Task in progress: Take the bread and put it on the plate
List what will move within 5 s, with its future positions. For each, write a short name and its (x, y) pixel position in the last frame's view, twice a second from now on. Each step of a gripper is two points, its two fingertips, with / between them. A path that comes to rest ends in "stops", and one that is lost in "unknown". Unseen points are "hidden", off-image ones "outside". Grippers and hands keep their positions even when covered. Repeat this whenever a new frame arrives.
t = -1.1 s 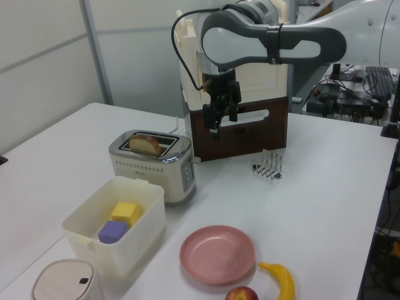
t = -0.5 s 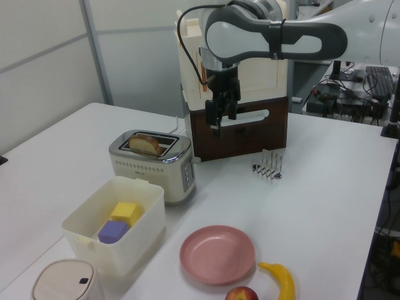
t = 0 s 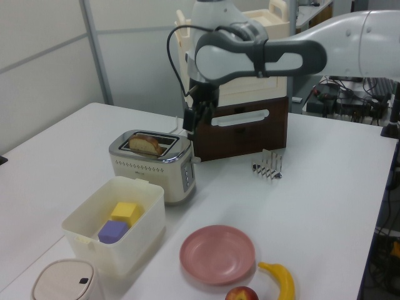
slice of bread: (147, 155) (147, 155) (147, 154) (148, 151) (148, 144) (147, 119) (155, 111) (176, 134) (208, 166) (219, 213) (221, 238)
gripper: (207, 124)/(192, 139) (189, 131)/(173, 146) (172, 137)/(158, 151) (161, 146)/(158, 149) (160, 139)/(158, 141) (157, 114)/(155, 115) (160, 91)/(157, 92) (188, 126)/(186, 127) (217, 151)/(217, 153) (223, 191)/(223, 192) (229, 217)/(230, 220)

